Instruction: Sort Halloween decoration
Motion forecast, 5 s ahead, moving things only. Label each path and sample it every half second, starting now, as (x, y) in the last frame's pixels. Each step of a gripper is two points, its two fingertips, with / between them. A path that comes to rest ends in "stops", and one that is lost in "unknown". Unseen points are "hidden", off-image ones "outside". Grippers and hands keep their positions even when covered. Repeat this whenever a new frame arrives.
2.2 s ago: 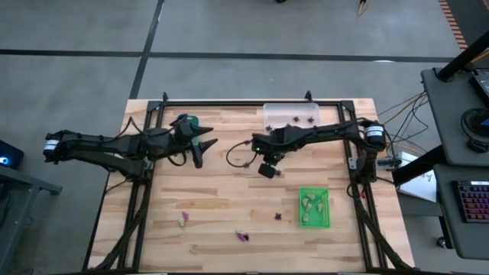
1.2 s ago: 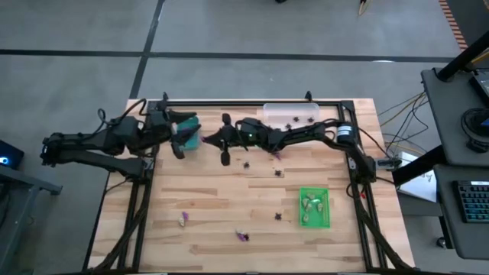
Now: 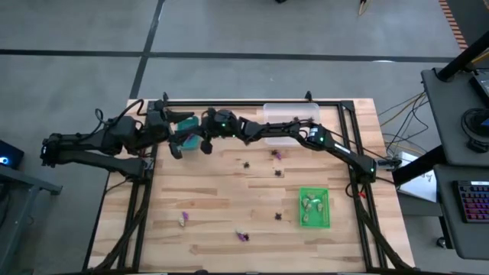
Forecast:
robot's left gripper: (195, 114)/(199, 125) (195, 114)/(199, 125) (195, 114)/(199, 125) (195, 114)/(199, 125) (195, 114)/(199, 125) (196, 114)/(200, 124) (213, 124)/(217, 134) (230, 143)/(232, 153) (236, 150)/(239, 160) (245, 150)/(246, 159) (247, 140)/(249, 148)
robot's right gripper: (191, 130)/(191, 130) (194, 132)/(194, 132) (195, 133)/(195, 133) (194, 135)/(195, 132) (195, 134)/(196, 131) (228, 133)/(229, 130) (281, 159)/(281, 156) (307, 171)/(306, 168) (323, 173)/(324, 170) (320, 176)/(320, 173) (315, 178)/(316, 175)

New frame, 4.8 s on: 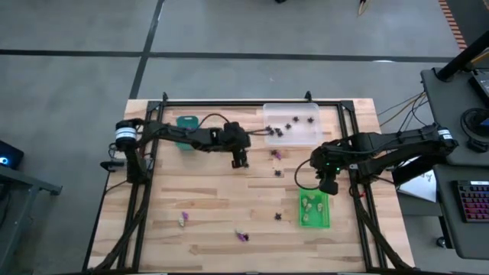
robot's left gripper: (246, 142)/(247, 151) (249, 139)/(250, 147) (246, 139)/(248, 147) (246, 139)/(248, 147) (245, 140)/(247, 147) (245, 141)/(246, 144) (243, 134)/(245, 137) (243, 135)/(246, 147) (244, 137)/(246, 145) (244, 138)/(246, 143) (244, 138)/(245, 141)
robot's right gripper: (317, 178)/(317, 175) (314, 178)/(314, 175) (310, 177)/(310, 174) (309, 177)/(309, 173) stops

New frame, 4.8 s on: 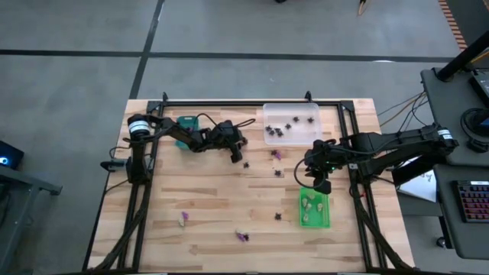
black toy spider: (245, 142) (246, 139) (248, 141) (249, 142) (249, 142) (249, 143) (249, 142) (250, 140) (250, 137) (257, 133) (272, 123)
robot's left gripper: (244, 139)/(245, 142) (246, 134)/(247, 137) (247, 135)/(248, 138) (248, 137)/(250, 145) (249, 137)/(251, 146) (249, 138)/(250, 144) (249, 139)/(250, 143) (249, 138)/(250, 143) (251, 133)/(252, 138) (257, 130)/(258, 135) (273, 117)/(275, 122)

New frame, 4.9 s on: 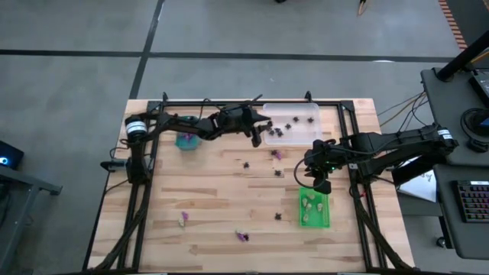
robot's left gripper: (269, 119)/(271, 124) (280, 118)/(282, 123) (277, 117)/(280, 124) (276, 118)/(279, 127) (259, 143)/(261, 153) (232, 163)/(234, 172) (198, 177)/(202, 185) (182, 212)/(183, 223) (178, 221)/(180, 232) (179, 220)/(180, 231) (180, 217)/(181, 227)
robot's right gripper: (306, 175)/(306, 172) (306, 175)/(306, 172) (305, 175)/(305, 172) (303, 173)/(304, 170) (296, 176)/(297, 173) (289, 179)/(289, 176) (287, 181)/(287, 178) stops

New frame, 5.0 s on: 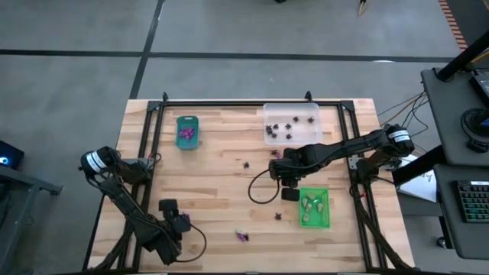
robot's left gripper: (180, 217)/(181, 227) (181, 217)/(182, 225) (182, 219)/(182, 224) (182, 220)/(182, 224) (184, 223)/(184, 227) (195, 219)/(195, 223) (223, 204)/(223, 208) (253, 188)/(253, 192) (283, 183)/(283, 187) (303, 188)/(302, 192) (307, 189)/(307, 193)
robot's right gripper: (283, 181)/(283, 178) (283, 181)/(283, 178) (282, 181)/(282, 178) (282, 181)/(282, 178) (282, 181)/(282, 178) (283, 181)/(283, 177) (300, 187)/(299, 184) (317, 192)/(316, 189) (322, 198)/(320, 195) stops

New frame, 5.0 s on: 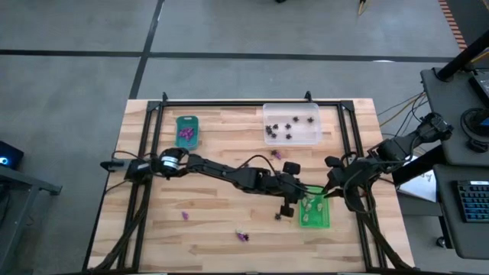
robot's left gripper: (307, 189)/(307, 193) (307, 188)/(306, 197) (279, 182)/(277, 189) (250, 173)/(249, 180) (230, 165)/(231, 171) (224, 164)/(225, 170) (224, 157)/(225, 163) (227, 155)/(228, 161) stops
robot's right gripper: (324, 197)/(323, 194) (324, 198)/(322, 194) (316, 190)/(315, 186) (300, 188)/(299, 184) (281, 172)/(281, 169) (261, 163)/(261, 159) (245, 164)/(244, 161) (246, 164)/(246, 161) (246, 168)/(245, 161) stops

